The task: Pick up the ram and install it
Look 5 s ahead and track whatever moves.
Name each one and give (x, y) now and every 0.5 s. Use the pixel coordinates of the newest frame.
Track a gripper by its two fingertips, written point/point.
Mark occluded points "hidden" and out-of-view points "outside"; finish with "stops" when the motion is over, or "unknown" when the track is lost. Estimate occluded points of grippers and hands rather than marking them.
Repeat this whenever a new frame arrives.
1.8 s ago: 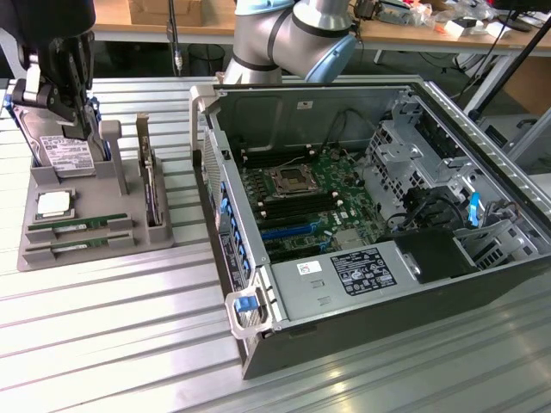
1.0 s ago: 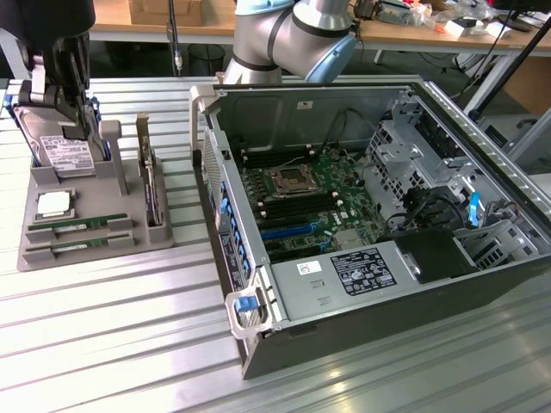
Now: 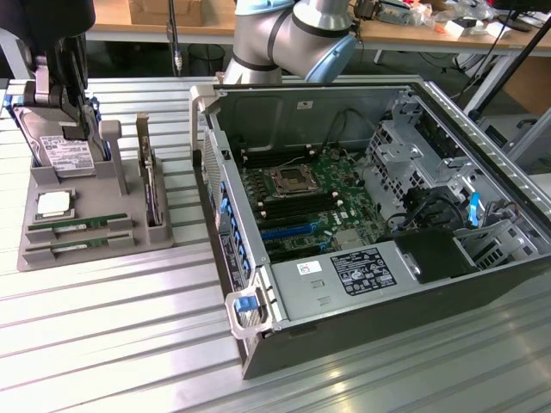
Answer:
gripper: (79, 134)/(79, 135) (81, 128)/(78, 141) (81, 130)/(78, 143) (82, 132)/(79, 145) (82, 133)/(79, 146) (83, 134)/(80, 147) stops

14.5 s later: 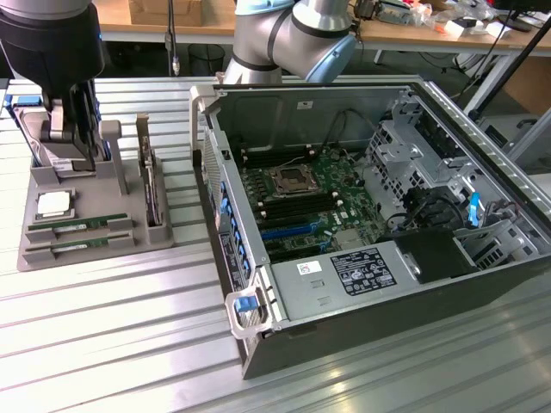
gripper: (89, 154)/(87, 167) (89, 155)/(87, 168) (89, 156)/(87, 168) (90, 157)/(87, 169) (90, 158)/(88, 170) (90, 158)/(88, 171) (90, 160)/(88, 172) (91, 160)/(89, 173) (89, 162)/(89, 174) stops

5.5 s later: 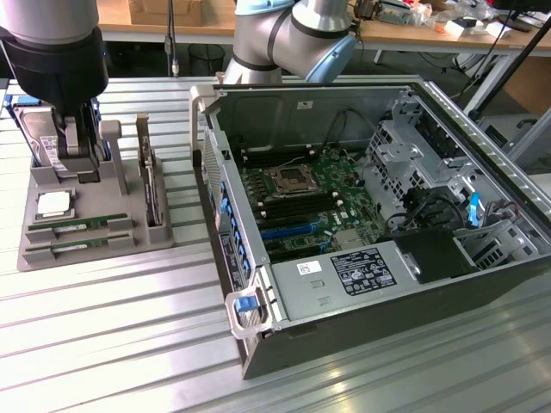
gripper: (90, 166)/(91, 178) (91, 168)/(91, 180) (91, 169)/(92, 181) (91, 170)/(92, 182) (92, 172)/(93, 184) (92, 173)/(93, 185) (93, 174)/(93, 186) (93, 175)/(94, 187) (94, 176)/(94, 188) stops

